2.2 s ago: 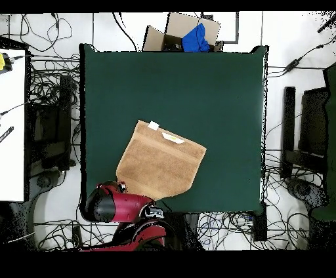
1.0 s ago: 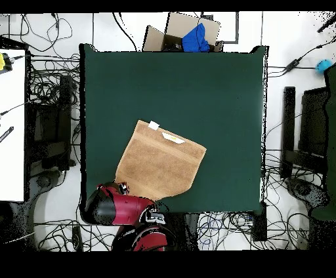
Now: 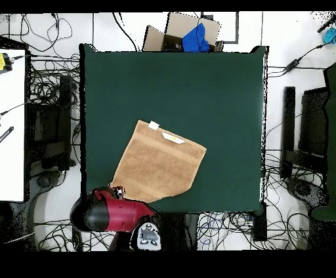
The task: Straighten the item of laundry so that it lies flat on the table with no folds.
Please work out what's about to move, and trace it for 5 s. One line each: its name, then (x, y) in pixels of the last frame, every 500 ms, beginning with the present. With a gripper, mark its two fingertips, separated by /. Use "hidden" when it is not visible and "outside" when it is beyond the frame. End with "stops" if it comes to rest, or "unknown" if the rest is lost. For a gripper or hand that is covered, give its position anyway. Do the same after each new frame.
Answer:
gripper: (108, 188)/(118, 187) (101, 190)/(112, 188) (108, 182)/(119, 181) (115, 173)/(126, 173) (125, 171)/(125, 171) (129, 166)/(129, 166) (136, 158)/(136, 158) (141, 151)/(141, 151) (144, 146)/(144, 146) stops

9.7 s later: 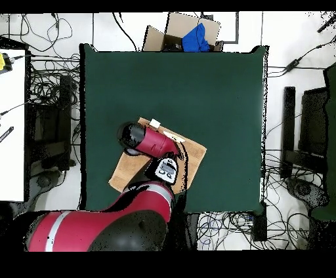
tan towel: (157, 162) (157, 161) (157, 159) (154, 149) (152, 122) (152, 115) stops
gripper: (142, 142)/(142, 142) (143, 142)/(143, 142) (143, 141)/(143, 141) (144, 128)/(144, 128) (152, 92)/(152, 92) (151, 78)/(151, 78) (139, 86)/(139, 86) (140, 89)/(140, 89) (142, 94)/(142, 94) (146, 106)/(146, 106) (143, 114)/(143, 114)

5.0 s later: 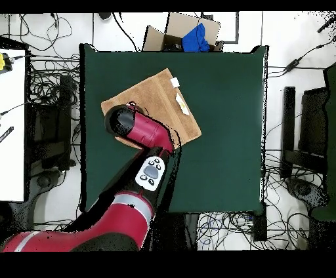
gripper: (143, 114)/(143, 114) (145, 115)/(145, 115) (150, 114)/(150, 114) (153, 110)/(153, 110) (157, 105)/(157, 105) (163, 106)/(163, 106) (170, 112)/(170, 112) (171, 115)/(171, 115) (173, 117)/(173, 117) stops

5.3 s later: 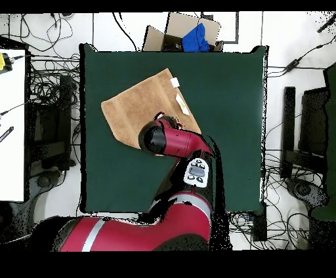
gripper: (174, 118)/(174, 118) (175, 111)/(175, 111) (173, 102)/(181, 107) (174, 96)/(183, 101) (175, 90)/(183, 95) (174, 84)/(182, 89) (173, 83)/(173, 83) (172, 83)/(172, 83) (172, 87)/(172, 87) (172, 94)/(172, 94) (173, 99)/(173, 99)

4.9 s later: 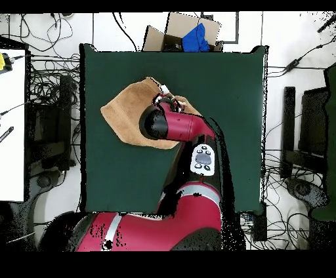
tan towel: (150, 114) (151, 116) (153, 118) (153, 120) (152, 122) (156, 125) (162, 128) (168, 130) (172, 134) (179, 139) (184, 143)
gripper: (173, 98)/(173, 98) (176, 103)/(176, 103) (181, 111)/(181, 111) (177, 115)/(177, 115) (175, 120)/(175, 120) (177, 130)/(177, 130) (183, 138)/(183, 138) (187, 141)/(187, 141) (188, 144)/(188, 144) (193, 147)/(193, 147) (198, 147)/(198, 147)

